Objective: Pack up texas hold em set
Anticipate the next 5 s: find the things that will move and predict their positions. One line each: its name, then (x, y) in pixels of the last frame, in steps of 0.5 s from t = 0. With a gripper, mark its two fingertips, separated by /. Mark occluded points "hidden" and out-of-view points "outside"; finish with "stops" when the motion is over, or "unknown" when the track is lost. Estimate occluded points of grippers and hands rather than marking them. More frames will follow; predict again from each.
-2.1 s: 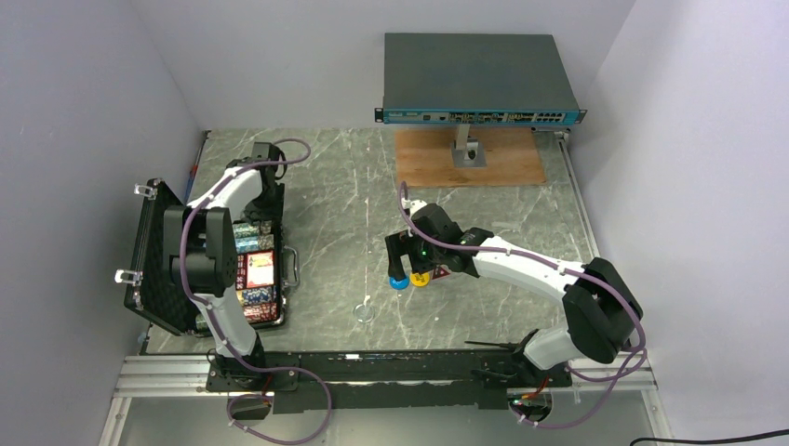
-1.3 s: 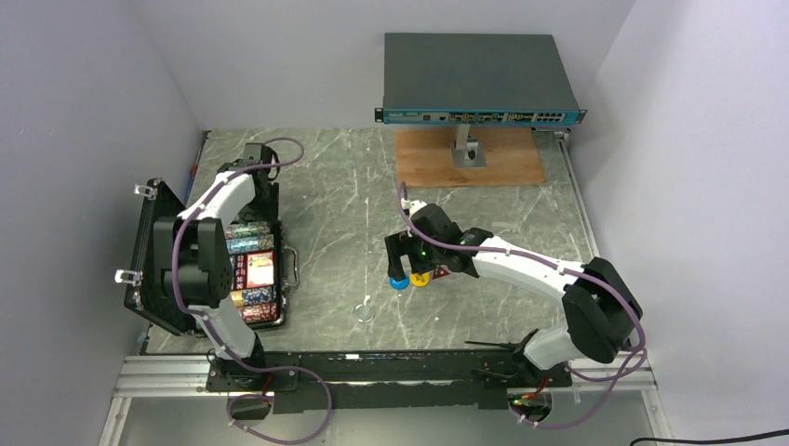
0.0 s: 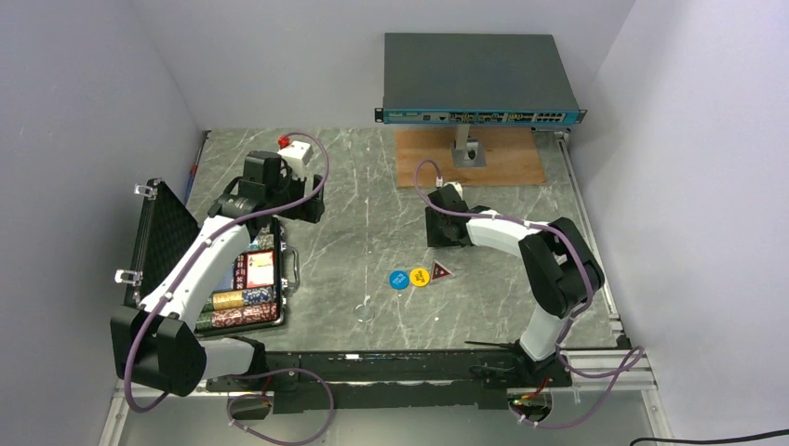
robot's left gripper: (292, 200)/(324, 208) (292, 200)/(324, 208) (314, 213)/(341, 221) (327, 221)/(350, 225) (320, 215)/(345, 221) (323, 216)/(349, 223) (319, 217)/(346, 224) (326, 219)/(351, 225) (340, 230)/(358, 226) (350, 232)/(362, 224) (361, 235)/(367, 228)
robot's right gripper: (433, 242)/(453, 240) (435, 238)/(447, 237) (429, 237)/(434, 236) (424, 234)/(445, 231) (441, 239)/(459, 237) (439, 238)/(457, 237) (442, 237)/(455, 237) (433, 240)/(446, 239) (407, 241)/(419, 239) (380, 242)/(391, 238) (370, 243)/(382, 238)

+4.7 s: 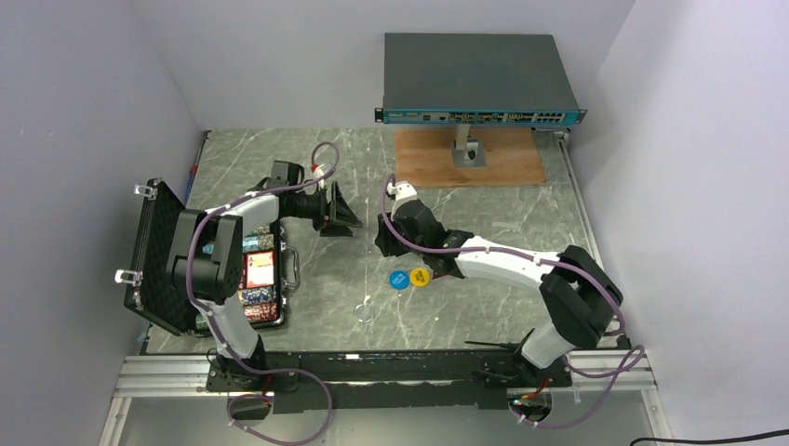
grey-white poker chip: hidden hidden hidden (347, 234) (285, 212) hidden hidden hidden hidden hidden hidden
robot's left gripper: (353, 233)/(362, 225) (364, 240)/(370, 233) (373, 242)/(374, 240) (347, 230)/(347, 230) (281, 217)/(281, 217) (275, 217)/(275, 217) (271, 222)/(273, 221) (258, 219)/(278, 217) (269, 204)/(300, 198) (330, 287)/(353, 286) (305, 304)/(335, 295)
robot's right gripper: (376, 241)/(388, 237) (368, 242)/(379, 237) (367, 242)/(378, 237) (375, 243)/(393, 235) (394, 254)/(413, 246) (394, 255)/(414, 246) (395, 256)/(415, 248) (402, 265)/(424, 255) (408, 278)/(432, 267) (414, 274)/(445, 266) (370, 302)/(398, 285)

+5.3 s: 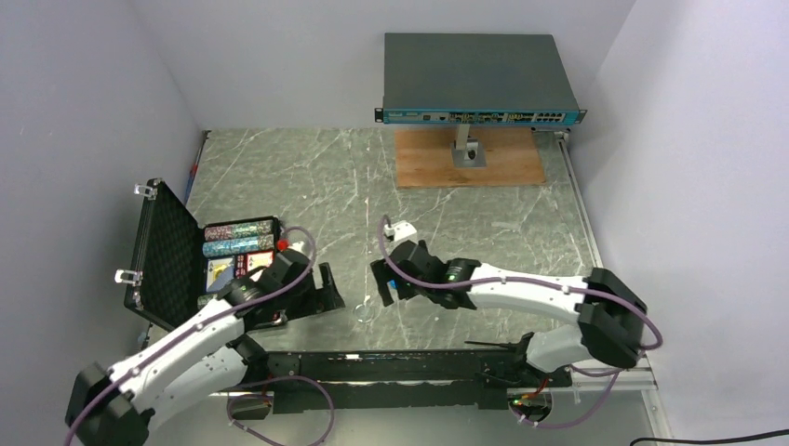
clear dealer button: (364, 313) (364, 313) (364, 313) (364, 313) (364, 313) (364, 313) (364, 313) hidden (285, 295) (319, 301) (319, 301)
robot's left gripper: (313, 311)/(343, 303) (349, 297)/(386, 300) (349, 308)/(384, 314) (353, 312)/(381, 317) (355, 312)/(379, 317) (359, 312)/(376, 316) (349, 305)/(366, 309) (273, 271)/(290, 264) (253, 272)/(253, 272) (276, 265)/(298, 257) (309, 297)/(344, 298)
robot's right gripper: (381, 289)/(411, 274) (421, 269)/(453, 262) (422, 269)/(454, 261) (422, 269)/(454, 262) (422, 270)/(454, 263) (422, 271)/(454, 264) (421, 273)/(452, 265) (415, 276)/(445, 267) (413, 285)/(442, 275) (405, 287)/(434, 276) (403, 279)/(433, 268)

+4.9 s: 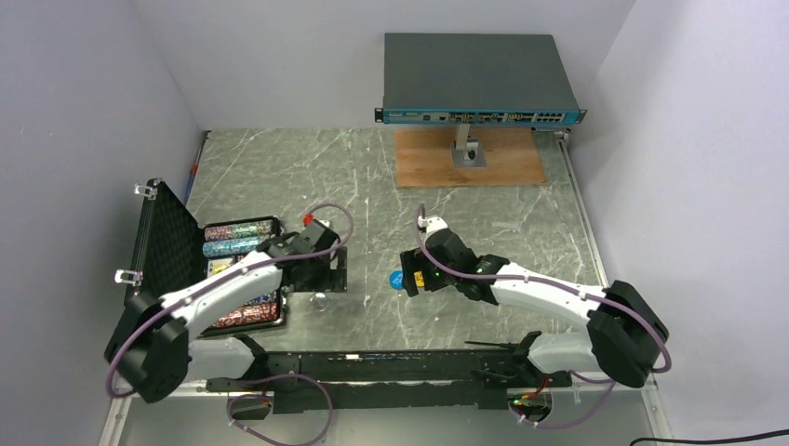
clear dealer button: (319, 301) (319, 301) (319, 301) (319, 301) (319, 301) (322, 302) (319, 302) hidden (256, 264) stops
robot's left gripper: (307, 289)/(342, 288) (309, 301)/(343, 301) (313, 298)/(334, 297) (314, 299)/(338, 298) (313, 301)/(341, 300) (319, 302)/(335, 301) (313, 296)/(329, 296) (261, 267)/(277, 261) (248, 267)/(264, 261) (246, 264)/(271, 253) (233, 244)/(266, 230)

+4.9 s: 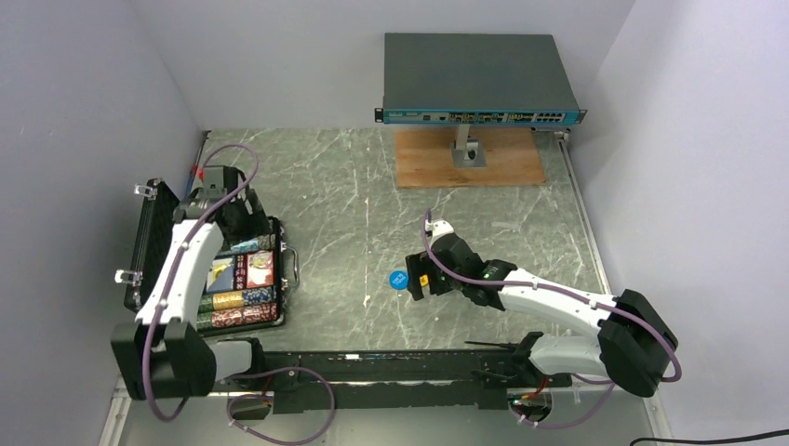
blue round button: (398, 280) (398, 280) (398, 280) (397, 281) (388, 288) (382, 293) (382, 293) (382, 293) (382, 293) (371, 290) (334, 276)
robot's left gripper: (231, 247)/(264, 233) (305, 210)/(339, 213) (290, 217)/(325, 226) (285, 211)/(321, 220) (268, 208)/(307, 214) (281, 210)/(319, 216) (359, 278)/(391, 289) (377, 280)/(409, 294) (370, 287)/(398, 299) (375, 289)/(391, 296) (363, 283)/(378, 289)
robot's right gripper: (408, 286)/(438, 275) (404, 277)/(436, 265) (389, 278)/(411, 268) (388, 283)/(405, 275) (372, 295)/(391, 283) (408, 266)/(439, 256) (429, 259)/(461, 253) (433, 258)/(465, 252) (431, 268)/(462, 262) stops

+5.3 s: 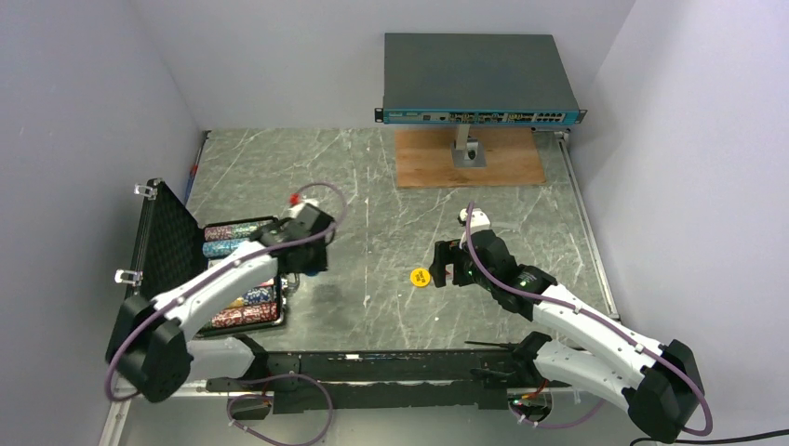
blue round button: (311, 267) (260, 284) (256, 280) (259, 276) (261, 276) hidden hidden hidden hidden hidden hidden
yellow round button: (420, 277) (420, 277) (420, 277) (420, 277) (420, 277) (420, 277) (420, 278) (410, 283) (396, 291) stops
robot's left gripper: (304, 266)/(321, 265) (249, 286)/(266, 279) (249, 281)/(266, 277) (251, 277)/(268, 272) (241, 271)/(272, 261) (302, 282)/(333, 277) (338, 296)/(371, 301) (336, 293)/(371, 298) (345, 293)/(379, 298) (386, 282)/(416, 291) (390, 288)/(412, 296)
robot's right gripper: (431, 269)/(462, 262) (430, 268)/(461, 261) (431, 267)/(461, 260) (430, 268)/(460, 261) (427, 272)/(458, 265) (409, 274)/(435, 267) (409, 273)/(428, 268) (397, 287)/(414, 282) (417, 260)/(440, 256) (462, 254)/(485, 256) (458, 258)/(482, 259)

